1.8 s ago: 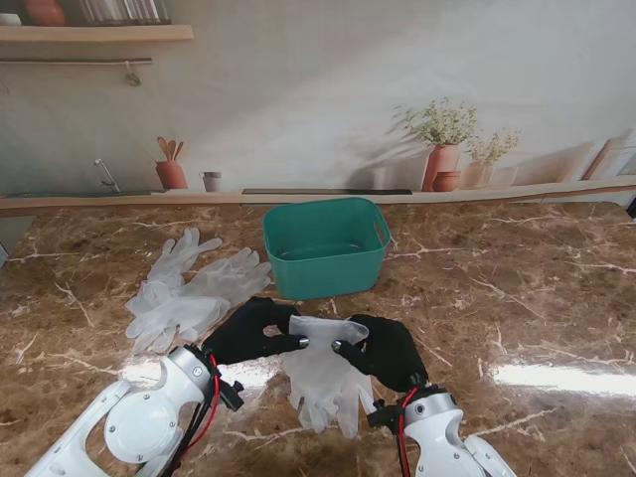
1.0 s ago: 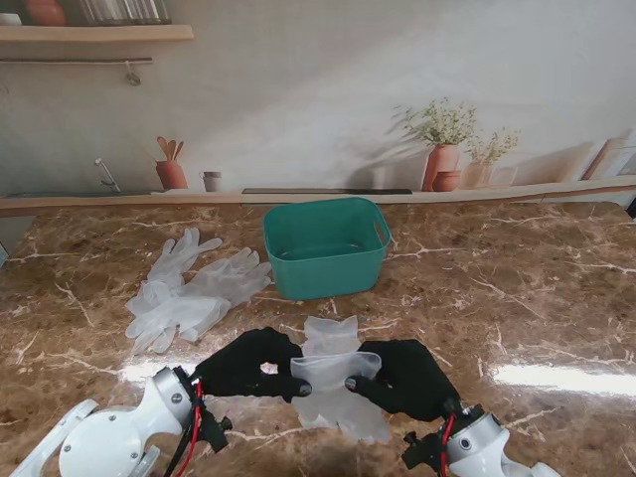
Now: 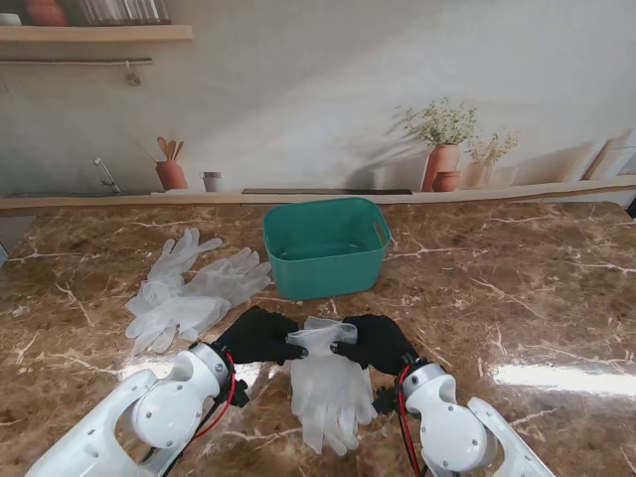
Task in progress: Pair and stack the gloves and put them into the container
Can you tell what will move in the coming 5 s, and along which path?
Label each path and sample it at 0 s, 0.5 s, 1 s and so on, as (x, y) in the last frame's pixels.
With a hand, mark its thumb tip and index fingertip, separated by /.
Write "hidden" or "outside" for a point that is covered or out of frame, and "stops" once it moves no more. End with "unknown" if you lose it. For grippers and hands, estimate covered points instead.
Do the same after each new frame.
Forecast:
translucent white glove: (327, 384) (327, 379) (327, 378) (329, 377) (330, 377) (330, 373) (331, 364) (331, 355) (332, 355) (331, 365) (331, 365)
translucent white glove: (334, 376) (334, 376) (334, 376) (334, 376) (334, 376) (334, 372) (335, 363) (336, 354) (336, 354) (335, 364) (335, 364)
left robot hand: (306, 353)/(299, 331) (310, 339)/(306, 320) (308, 333)/(302, 317) (299, 331)/(299, 310) (285, 328)/(281, 301) (269, 320)/(264, 295) (266, 318)/(261, 294) stops
right robot hand: (331, 347)/(343, 324) (330, 332)/(341, 313) (333, 328)/(342, 309) (337, 331)/(346, 309) (333, 334)/(339, 303) (324, 336)/(324, 303) (328, 323)/(326, 300) (332, 311)/(327, 296) (333, 331)/(329, 316) (327, 370)/(324, 357) (324, 365)/(316, 352)

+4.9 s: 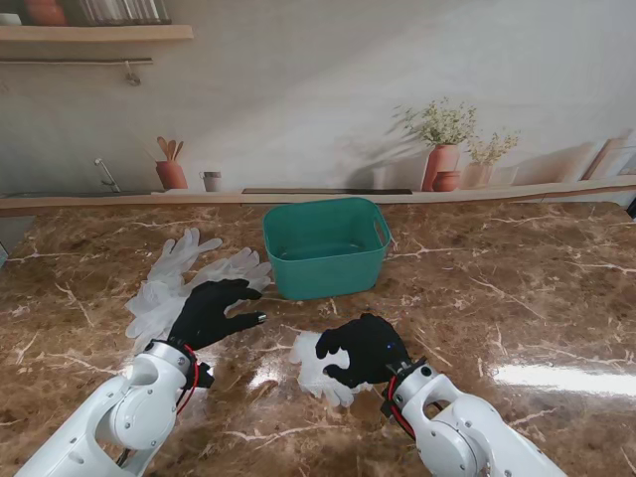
translucent white glove: (331, 365) (331, 365) (332, 366) (333, 367) (335, 364) (338, 357) (341, 349) (345, 355) (344, 357) (341, 348) (343, 324)
translucent white glove: (335, 364) (335, 364) (335, 365) (337, 367) (338, 364) (341, 357) (344, 350) (347, 355) (346, 357) (344, 349) (346, 325)
right robot hand: (324, 371)/(319, 356) (322, 340)/(301, 337) (323, 344)/(295, 336) (323, 357)/(293, 342) (326, 357)/(301, 343) (331, 345)/(313, 334) (336, 333)/(326, 326) (352, 357)/(343, 349) (355, 376)/(347, 365) (352, 367)/(345, 356) (354, 338)/(346, 332)

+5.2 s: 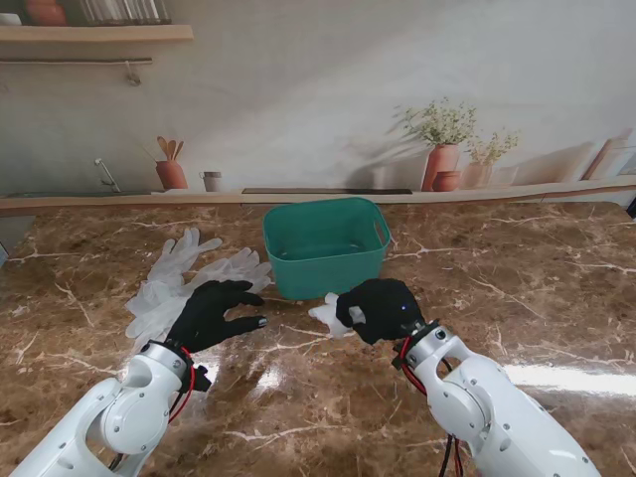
translucent white glove: (344, 315) (336, 256) (331, 222) (329, 224) (326, 235) (326, 249) (325, 257) stops
translucent white glove: (347, 316) (339, 258) (334, 224) (332, 228) (328, 243) (326, 256) stops
left robot hand: (266, 321)/(264, 302) (263, 321)/(260, 301) (258, 321)/(257, 302) (256, 322)/(254, 302) (257, 322)/(254, 302) (257, 321)/(255, 301) (258, 318)/(257, 295) (265, 312)/(265, 281) (262, 307)/(262, 278) (234, 287)/(234, 266) (213, 297)/(226, 276)
right robot hand: (355, 327)/(346, 323) (343, 265)/(334, 261) (335, 228)/(326, 224) (331, 231)/(320, 217) (326, 240)/(314, 215) (329, 241)/(317, 215) (337, 243)/(329, 209) (362, 281)/(360, 242) (379, 315)/(379, 274) stops

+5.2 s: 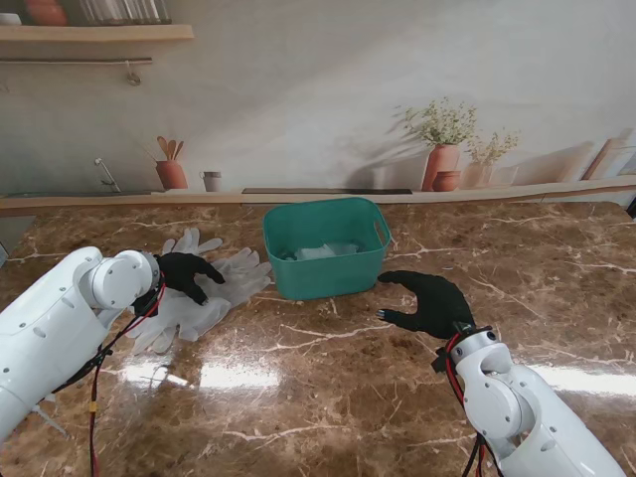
translucent white glove: (177, 319) (177, 319) (176, 319) (175, 316) (176, 317) (177, 318) (204, 320) (250, 329) (283, 340) (292, 339) (301, 339)
translucent white glove: (225, 281) (225, 282) (225, 288) (216, 294) stops
left robot hand: (206, 302)/(224, 281) (208, 311)/(220, 296) (202, 309)/(210, 294) (200, 304)/(202, 284) (189, 291)/(206, 289) (195, 298)/(207, 292) (211, 288)/(221, 280) (247, 297)/(259, 291) (275, 306)/(286, 300) (283, 309)/(292, 302) (292, 312)/(298, 303)
right robot hand: (379, 314)/(378, 277) (378, 313)/(378, 278) (378, 313)/(378, 278) (376, 313)/(376, 277) (376, 312)/(376, 276) (376, 310)/(376, 275) (369, 317)/(370, 277) (334, 342)/(338, 286) (310, 354)/(316, 294) (315, 338)/(320, 297) (319, 321)/(323, 301)

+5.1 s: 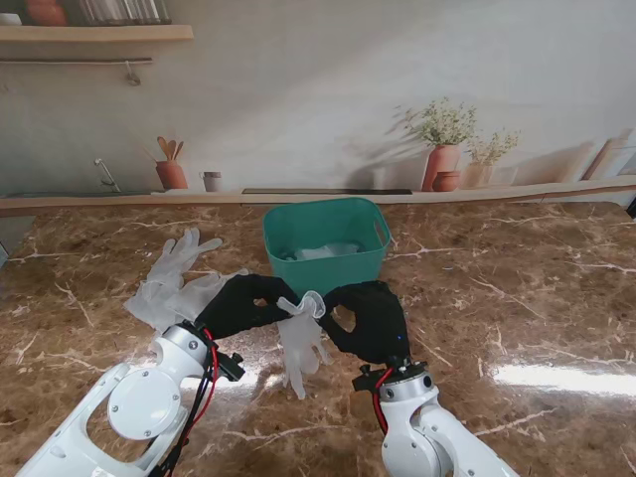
translucent white glove: (302, 339) (303, 338) (308, 336) (305, 376) (307, 403) (310, 397) (313, 383) (314, 375) stops
left robot hand: (293, 312)/(299, 303) (292, 318)/(298, 307) (295, 316)/(291, 302) (297, 356)/(293, 339) (296, 373)/(292, 356) (300, 361)/(296, 345) (306, 342)/(301, 327) (302, 330)/(298, 315) (280, 327)/(280, 314) (240, 324)/(247, 311) (183, 329)/(205, 305)
right robot hand: (320, 319)/(324, 301) (321, 321)/(324, 302) (330, 322)/(333, 304) (337, 361)/(340, 342) (334, 375)/(338, 358) (335, 362)/(339, 346) (338, 341)/(342, 326) (344, 326)/(349, 310) (355, 317)/(362, 296) (365, 310)/(374, 287) (375, 304)/(386, 281)

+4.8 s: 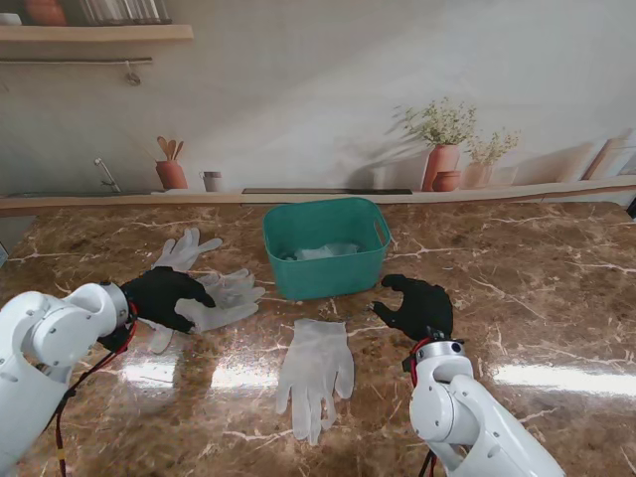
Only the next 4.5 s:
translucent white glove: (217, 299) (217, 299) (220, 297) (224, 296) (227, 298) (227, 300) (234, 313) (251, 321) (268, 342) (278, 352)
left robot hand: (195, 329)/(214, 305) (160, 330)/(187, 305) (172, 330)/(200, 303) (186, 320)/(207, 301) (201, 316)/(211, 303) (215, 307)/(217, 296) (232, 306)/(231, 295) (257, 307)/(255, 295) (273, 326)/(274, 313) (282, 334)/(284, 319)
right robot hand: (371, 305)/(383, 282) (384, 302)/(394, 279) (384, 303)/(394, 280) (383, 304)/(390, 282) (381, 305)/(388, 283) (374, 309)/(381, 286) (357, 321)/(365, 303) (328, 347)/(336, 332) (318, 352)/(320, 304) (306, 349)/(305, 290)

